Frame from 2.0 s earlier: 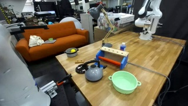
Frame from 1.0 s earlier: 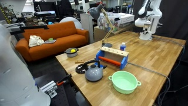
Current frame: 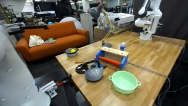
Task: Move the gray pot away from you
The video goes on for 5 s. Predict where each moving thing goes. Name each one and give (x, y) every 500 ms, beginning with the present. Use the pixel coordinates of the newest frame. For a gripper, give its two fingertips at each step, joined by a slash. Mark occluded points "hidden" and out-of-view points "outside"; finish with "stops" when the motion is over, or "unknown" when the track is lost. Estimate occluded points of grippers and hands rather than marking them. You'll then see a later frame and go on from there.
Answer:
gripper: (79, 8)/(71, 11) (76, 12)/(69, 13) (73, 24)/(66, 23) (73, 25)/(66, 24) (75, 29)/(67, 28) (77, 37)/(71, 35) (77, 37)/(71, 35) (76, 41)/(71, 38) (74, 49)/(69, 46) (74, 52)/(69, 50) (76, 55)/(71, 52)

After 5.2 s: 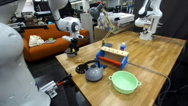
gray pot: (71, 52) (71, 53) (71, 53) (74, 51) (82, 48) (86, 47) (90, 47) (91, 47) (91, 49) (92, 51) (92, 51)
yellow ball: (73, 51) (73, 51) (69, 52) (73, 50) (80, 48) (83, 47) (87, 46) (89, 46) (90, 48) (92, 50) (92, 49)
gripper: (76, 54)/(72, 52) (75, 54)/(73, 54) (75, 54)/(74, 54) (77, 53)/(77, 53) (85, 50)/(85, 49) (90, 49)/(90, 49) (92, 48)/(92, 48) (91, 49)/(91, 48) (91, 51)/(91, 51) (91, 50)/(91, 49) (86, 45)/(85, 42)

